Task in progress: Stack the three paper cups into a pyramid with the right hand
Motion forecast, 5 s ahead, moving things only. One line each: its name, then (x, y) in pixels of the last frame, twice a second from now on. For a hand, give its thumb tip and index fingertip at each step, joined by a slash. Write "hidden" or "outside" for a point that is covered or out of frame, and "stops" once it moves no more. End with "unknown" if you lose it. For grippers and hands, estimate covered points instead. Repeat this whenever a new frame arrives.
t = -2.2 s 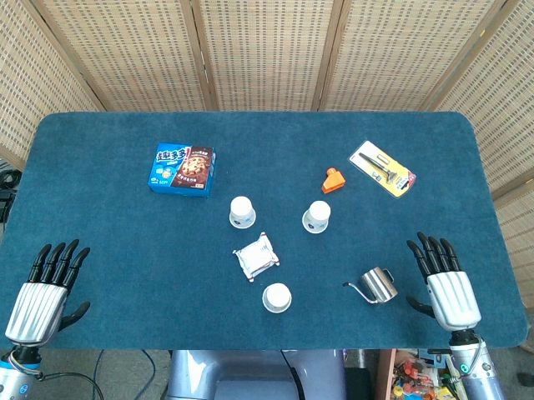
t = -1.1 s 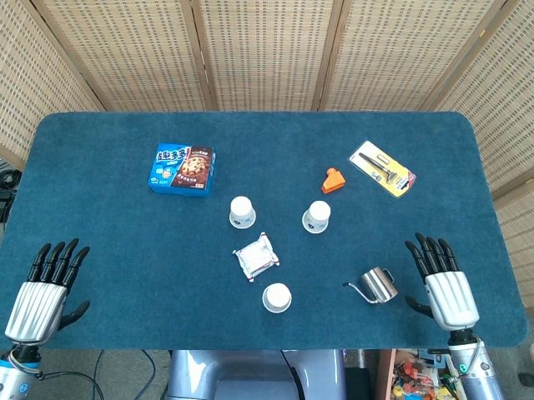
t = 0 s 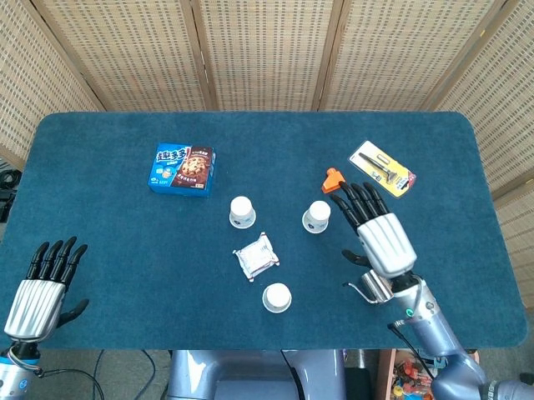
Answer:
white paper cup: (242, 212) (242, 212) (242, 212) (242, 212) (242, 212) (242, 212) (242, 212) (242, 213) (242, 215) (239, 202) (280, 182)
left robot hand: (88, 300)/(86, 245) (88, 298)/(87, 243) (89, 297)/(88, 241) (90, 295)/(89, 240) (90, 294)/(90, 240) (91, 295)/(92, 241) (92, 295)/(93, 241) (92, 295)/(93, 241) (93, 296)/(94, 242) (93, 296)/(94, 242) (97, 299)/(100, 245)
right robot hand: (343, 252)/(330, 195) (289, 229)/(270, 180) (265, 222)/(245, 178) (255, 224)/(235, 183) (246, 227)/(226, 188) (244, 226)/(225, 190) (243, 226)/(226, 191) (246, 222)/(231, 191) (247, 223)/(234, 197) (245, 212)/(232, 183) (286, 193)/(276, 164)

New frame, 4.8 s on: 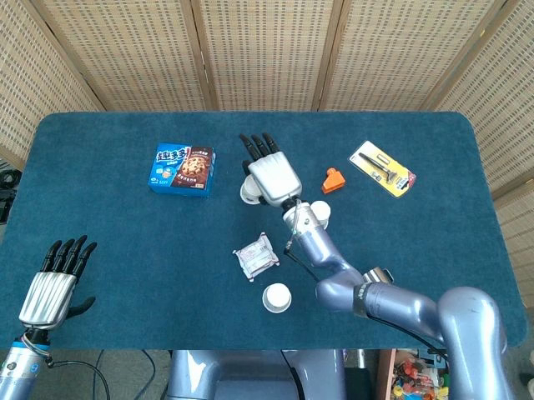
white paper cup: (254, 189) (320, 172) (364, 196) (360, 211) (353, 218) (344, 218) stops
left robot hand: (94, 298)/(96, 243) (101, 302)/(105, 248) (104, 305)/(111, 252) (106, 307)/(113, 254) (107, 308)/(115, 256) (108, 308)/(116, 256) (108, 309)/(117, 257) (107, 309)/(115, 257) (108, 310)/(116, 258) stops
right robot hand: (259, 199)/(246, 171) (326, 185)/(320, 153) (369, 208)/(366, 177) (366, 222)/(363, 192) (357, 228)/(354, 200) (347, 228)/(344, 200) (345, 228)/(339, 188) (359, 229)/(346, 178) (373, 246)/(361, 193) (366, 288)/(352, 247) (344, 312)/(326, 275)

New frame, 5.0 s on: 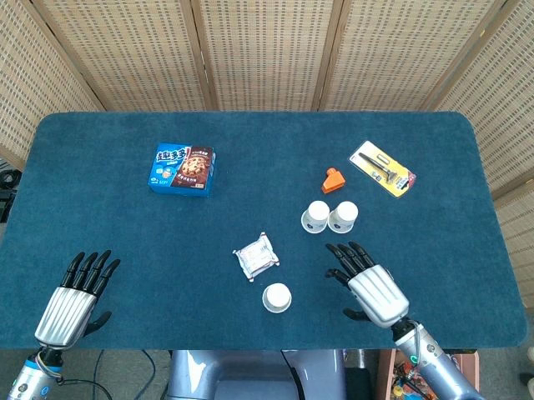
white paper cup: (277, 298) (277, 298) (277, 298) (277, 298) (277, 298) (277, 298) (278, 298) (288, 268) (307, 228) (326, 210) (338, 201)
right robot hand: (344, 312)/(326, 275) (319, 317)/(300, 283) (304, 313)/(285, 278) (292, 314)/(272, 280) (287, 311)/(267, 278) (285, 310)/(267, 279) (287, 309)/(273, 283) (296, 280)/(284, 254) (313, 241)/(306, 213) (330, 221)/(327, 192) (340, 210)/(340, 182)

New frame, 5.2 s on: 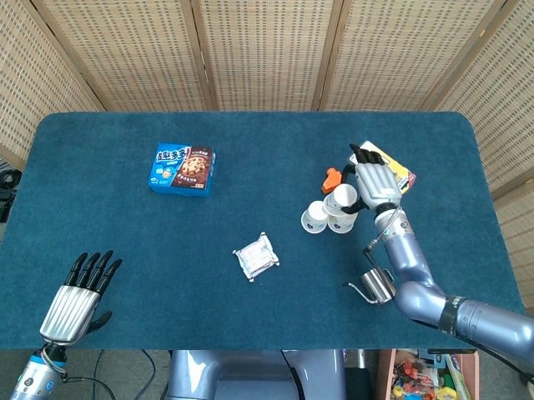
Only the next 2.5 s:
left robot hand: (112, 312)/(122, 260) (111, 312)/(121, 260) (111, 311)/(119, 259) (109, 311)/(118, 258) (108, 311)/(116, 259) (104, 313)/(111, 261)
right robot hand: (342, 209)/(344, 182) (342, 212)/(343, 184) (344, 213)/(343, 178) (358, 214)/(355, 162) (388, 231)/(388, 171) (408, 270)/(415, 211)

